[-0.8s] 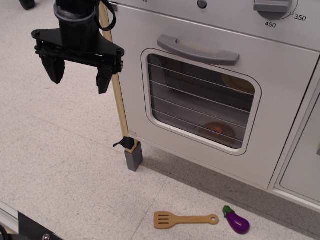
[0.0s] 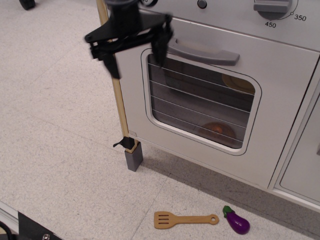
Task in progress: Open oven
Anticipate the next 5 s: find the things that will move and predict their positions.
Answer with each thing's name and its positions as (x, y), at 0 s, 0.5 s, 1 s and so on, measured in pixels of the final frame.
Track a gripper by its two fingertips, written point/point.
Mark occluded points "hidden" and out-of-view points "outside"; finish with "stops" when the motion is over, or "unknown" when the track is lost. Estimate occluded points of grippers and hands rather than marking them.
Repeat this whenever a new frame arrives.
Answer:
white oven door with window and gray handle: (205, 96) (205, 96) (205, 96) (203, 100) (195, 115) (193, 118) (195, 116) (188, 120) (175, 129) (136, 138) (108, 140)
black two-finger gripper: (118, 79)/(161, 66) (142, 79)/(174, 60) (167, 79)/(187, 54) (171, 83)/(189, 55) (150, 93)/(173, 64) (139, 79)/(172, 53) (162, 64)/(198, 41) (179, 85)/(214, 60) (166, 113)/(206, 88) (98, 114)/(147, 96) (28, 108)/(80, 100)

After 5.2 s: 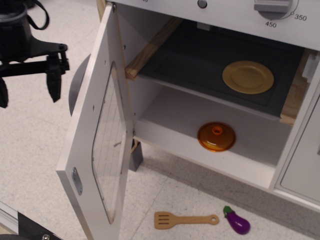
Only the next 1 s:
black two-finger gripper: (3, 107)/(55, 102) (3, 72)/(59, 62) (87, 79)/(143, 67)

